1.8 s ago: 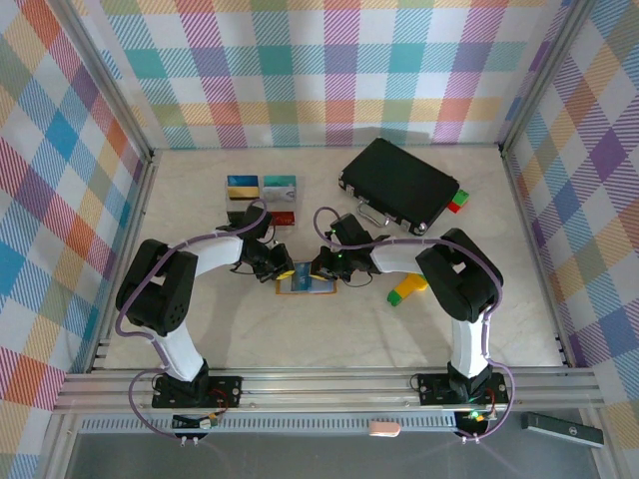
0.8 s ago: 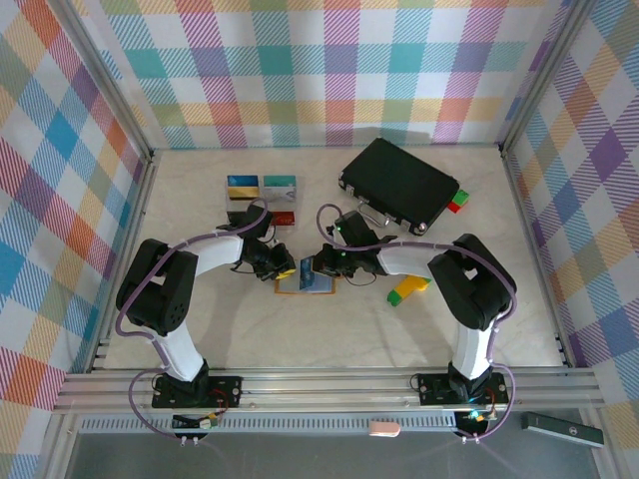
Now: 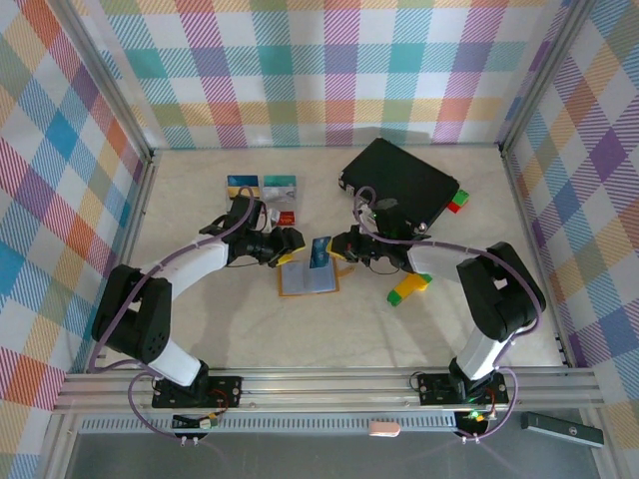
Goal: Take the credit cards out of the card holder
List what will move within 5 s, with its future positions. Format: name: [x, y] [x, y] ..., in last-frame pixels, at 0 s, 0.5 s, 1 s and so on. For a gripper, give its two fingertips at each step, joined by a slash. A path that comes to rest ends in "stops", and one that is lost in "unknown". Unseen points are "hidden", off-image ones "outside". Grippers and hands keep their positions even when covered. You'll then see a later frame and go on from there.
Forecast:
blue credit card: [321, 252] [313, 247] [315, 243] [309, 237] [297, 230] [286, 224] hidden hidden hidden hidden hidden
robot's left gripper: [293, 255]/[304, 246] [302, 255]/[313, 244] [306, 248]/[311, 242] [309, 240]/[312, 236] [311, 233]/[311, 233] [286, 229]/[286, 229] [254, 191]/[254, 191] [238, 182]/[238, 182] stops
robot's right gripper: [327, 250]/[327, 250] [322, 244]/[322, 244] [323, 240]/[323, 240] [323, 233]/[323, 233] [323, 231]/[324, 233] [338, 224]/[351, 234] [369, 217]/[397, 224] [378, 222]/[408, 226] stops

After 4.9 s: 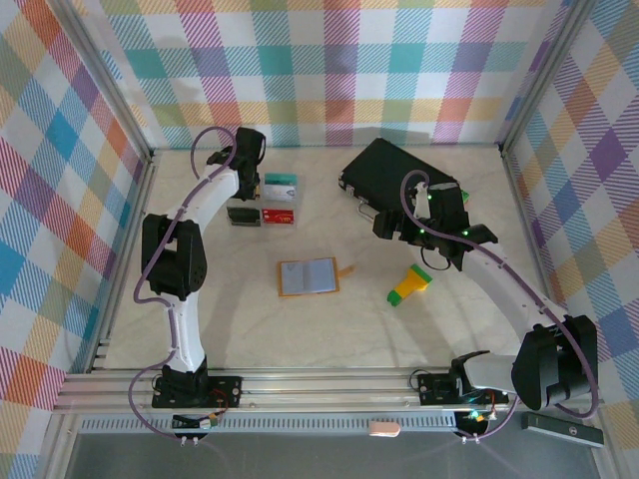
robot's left gripper: [242, 183]/[242, 182] [243, 178]/[243, 176] [246, 174]/[247, 168] [243, 182]/[251, 164] [217, 209]/[244, 186] [193, 223]/[222, 202] [189, 228]/[216, 205] stops
robot's right gripper: [378, 224]/[408, 229] [378, 224]/[408, 229] [378, 224]/[407, 229] [378, 223]/[408, 229] [351, 236]/[381, 240] [296, 262]/[323, 258] [280, 276]/[303, 271] [283, 281]/[306, 275] [283, 281]/[307, 274] [287, 280]/[307, 274] [293, 279]/[307, 275]

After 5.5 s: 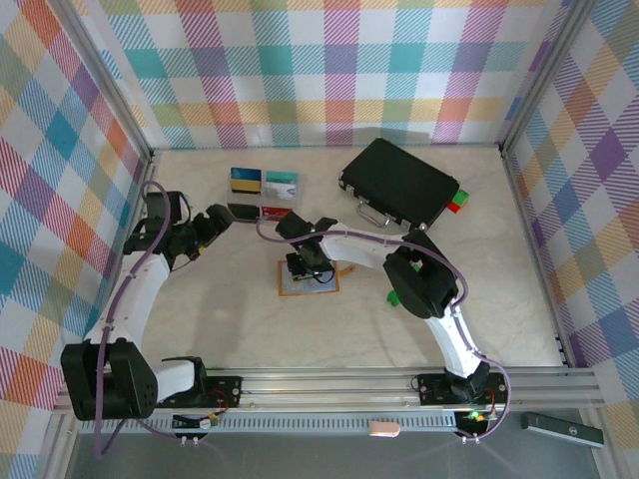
robot's left gripper: [207, 240]/[228, 219] [263, 259]/[271, 252] [290, 271]/[290, 270] [291, 272]/[291, 272] [292, 272]/[293, 271] [289, 271]/[291, 269] stops
robot's right gripper: [301, 275]/[307, 274] [305, 274]/[311, 273] [305, 274]/[312, 273] [311, 269]/[321, 268] [336, 262]/[347, 262] [311, 261]/[317, 262] [309, 267]/[313, 268] [309, 271]/[312, 272] [309, 271]/[312, 272] [308, 272]/[310, 272] [314, 271]/[314, 271]

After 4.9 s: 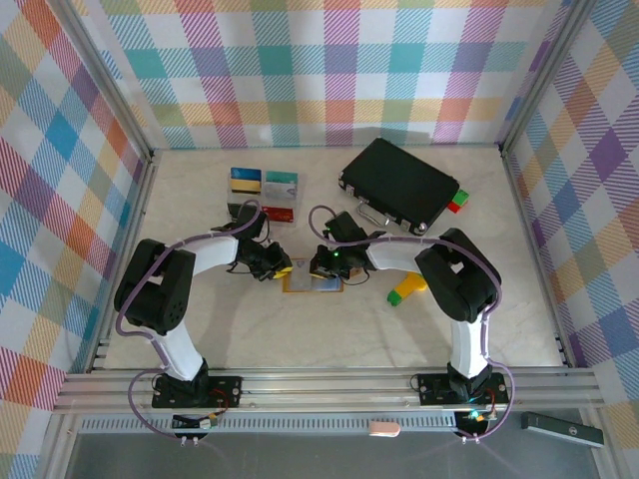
white credit card: [302, 275] [305, 275] [305, 275] [305, 275] [306, 275] [314, 271] [327, 255] [327, 232] [323, 224] [319, 221] [294, 229]
robot's left gripper: [287, 272]/[290, 269] [286, 268]/[288, 267] [294, 271]/[295, 271] [292, 273]/[293, 272] [292, 273]/[293, 272] [291, 273]/[293, 272] [291, 257]/[298, 252] [297, 237]/[308, 226] [309, 229]/[315, 220] [315, 222]/[317, 220] [298, 226]/[298, 226]
robot's right gripper: [312, 272]/[312, 272] [316, 272]/[316, 272] [313, 272]/[313, 272] [318, 271]/[318, 271] [313, 273]/[317, 275] [322, 270]/[322, 270] [335, 255]/[335, 255] [336, 234]/[336, 234] [332, 226]/[332, 226] [330, 223]/[330, 223] [340, 216]/[345, 220]

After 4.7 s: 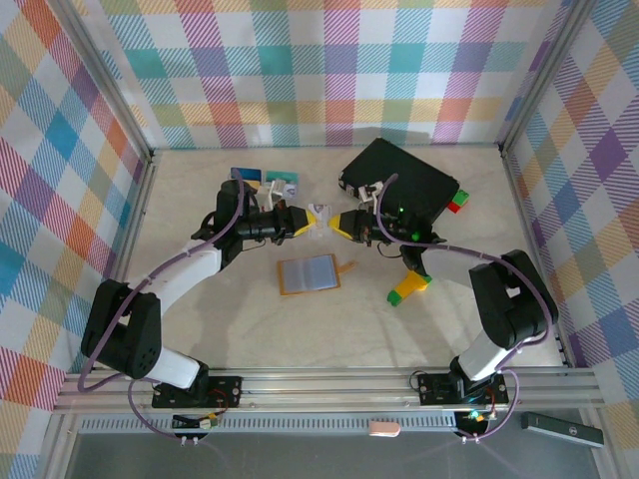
white credit card: [318, 221] [278, 235] [264, 229] [270, 216] [277, 203] [282, 194] [282, 190] [284, 186] stops
robot's left gripper: [315, 221]/[316, 221] [271, 232]/[271, 232] [259, 227]/[259, 227] [266, 199]/[266, 199] [270, 195]/[270, 195] [274, 192]/[274, 192] [276, 189]/[276, 188] [277, 187]/[277, 187] stops
robot's right gripper: [330, 223]/[330, 224] [351, 210]/[366, 215] [370, 211]/[401, 215] [371, 215]/[403, 217] [374, 218]/[407, 218] stops

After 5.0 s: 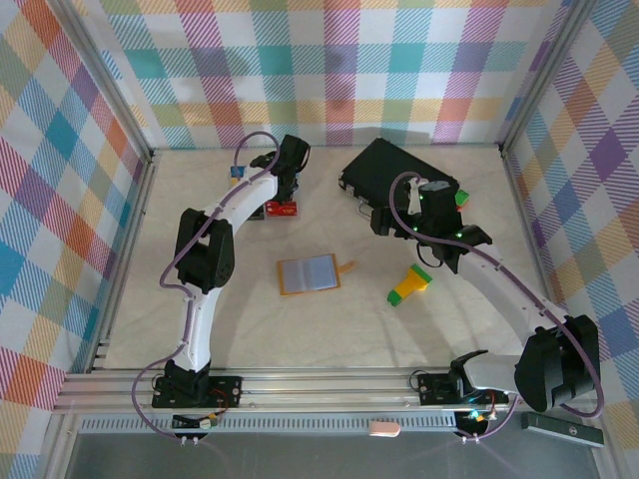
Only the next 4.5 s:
robot's left gripper: [278, 188]/[279, 183] [276, 179]/[278, 174] [274, 181]/[278, 172] [218, 211]/[234, 190] [182, 234]/[210, 208] [179, 239]/[210, 216] [176, 239]/[207, 216] [175, 240]/[205, 216] [172, 238]/[202, 213] [162, 215]/[193, 191]
robot's right gripper: [377, 216]/[410, 217] [377, 217]/[410, 218] [375, 221]/[408, 222] [337, 232]/[368, 230] [288, 269]/[316, 261] [282, 281]/[309, 272] [285, 282]/[307, 274] [294, 277]/[307, 274] [289, 266]/[309, 263] [337, 207]/[376, 204]

